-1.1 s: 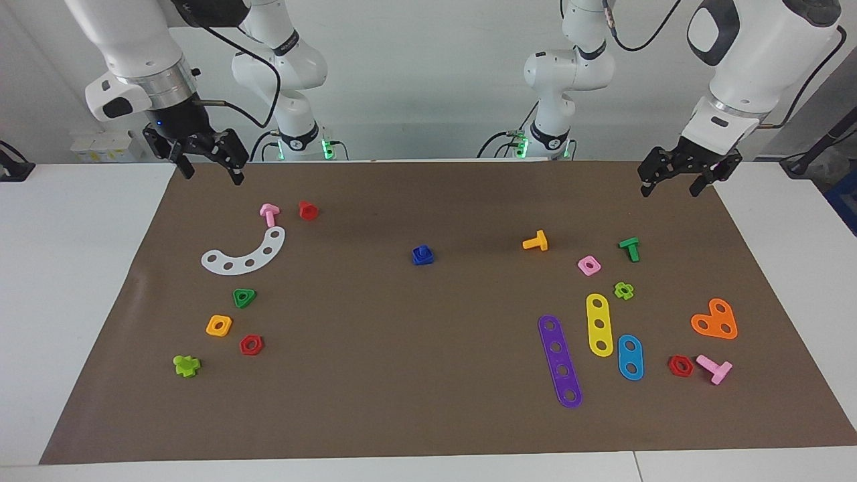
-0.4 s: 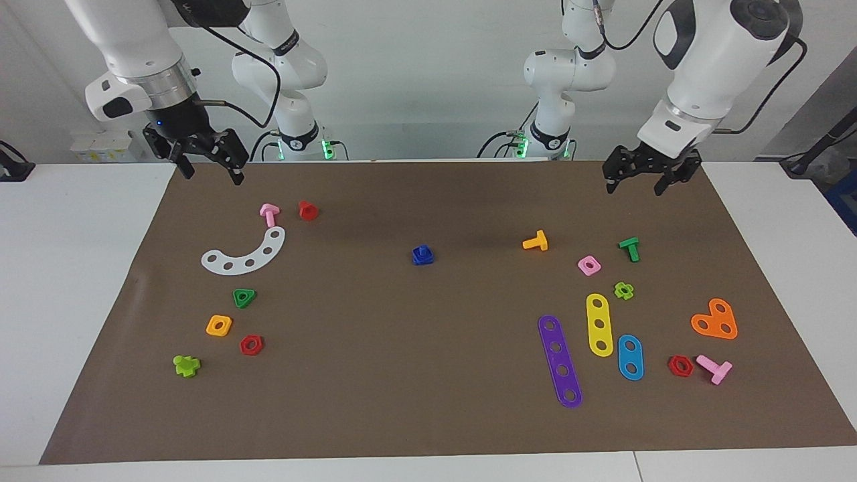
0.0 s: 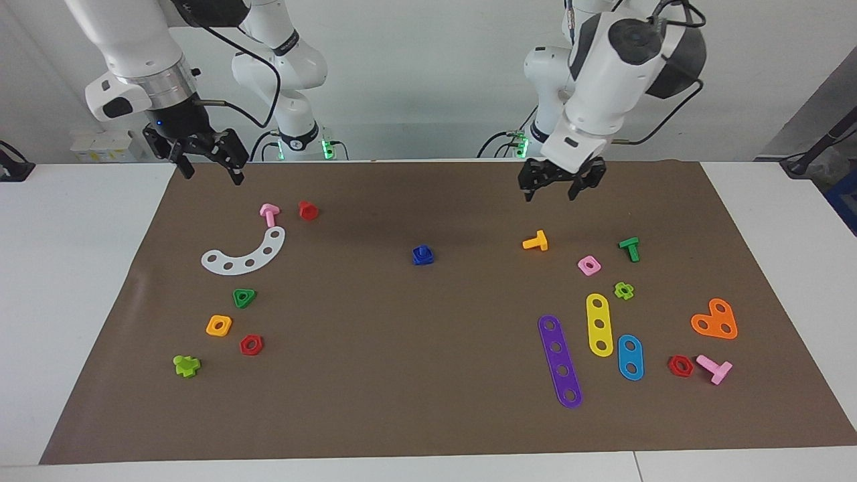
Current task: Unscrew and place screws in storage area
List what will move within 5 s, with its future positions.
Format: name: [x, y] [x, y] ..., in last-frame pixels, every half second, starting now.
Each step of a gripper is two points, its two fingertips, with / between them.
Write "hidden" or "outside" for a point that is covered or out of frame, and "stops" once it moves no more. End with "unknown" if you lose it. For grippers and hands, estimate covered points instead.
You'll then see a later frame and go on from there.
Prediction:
blue square nut: [422, 253] [422, 253] [422, 253] [422, 253] [422, 253] hidden hidden hidden [544, 282] stops
robot's left gripper: [521, 202]/[560, 200] [440, 244]/[472, 235] [417, 270]/[443, 259] [413, 265]/[436, 256] [417, 262]/[432, 256] [422, 261]/[437, 254] [482, 275]/[499, 268] [538, 284]/[556, 286] [533, 280]/[561, 286] [587, 265]/[626, 269] [646, 229]/[687, 229]
robot's right gripper: [191, 175]/[237, 181] [191, 175]/[237, 181] [191, 175]/[237, 181] [191, 175]/[237, 181] [191, 175]/[237, 181] [195, 175]/[242, 180] [195, 175]/[242, 180] [247, 198]/[293, 198] [344, 222]/[386, 221] [398, 251]/[435, 250] [408, 257]/[436, 257]

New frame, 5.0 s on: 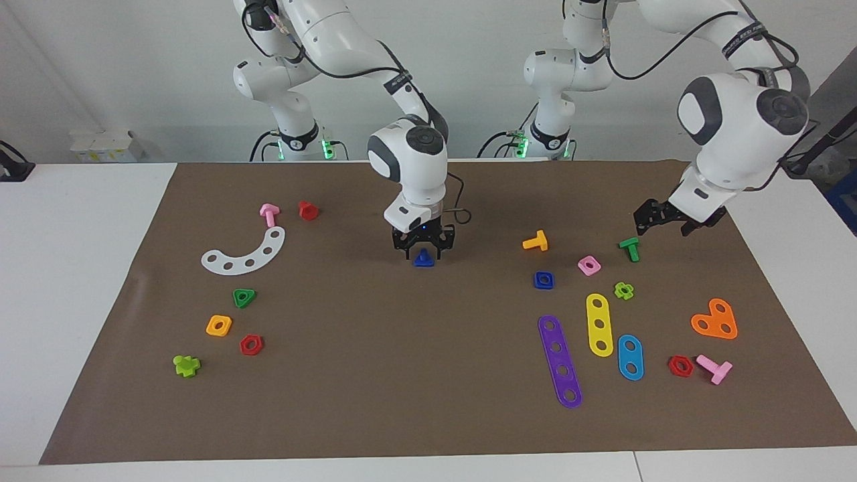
blue triangular-head screw: [423, 258] [423, 258] [423, 258] [412, 262] [380, 272] [324, 286] [279, 294] stops
robot's left gripper: [645, 229]/[686, 230] [678, 193]/[721, 194] [653, 186]/[697, 187] [658, 180]/[701, 180] [662, 178]/[702, 178] [658, 177]/[702, 176] [654, 178]/[698, 178] [650, 175]/[693, 175] stops
robot's right gripper: [408, 257]/[436, 257] [411, 259]/[432, 259] [412, 259]/[430, 259] [417, 259]/[425, 259] [386, 267]/[393, 267] [302, 289]/[309, 290] [272, 294]/[279, 294] [268, 293]/[287, 294] [234, 278]/[273, 282] [193, 213]/[240, 217] [187, 177]/[236, 182]

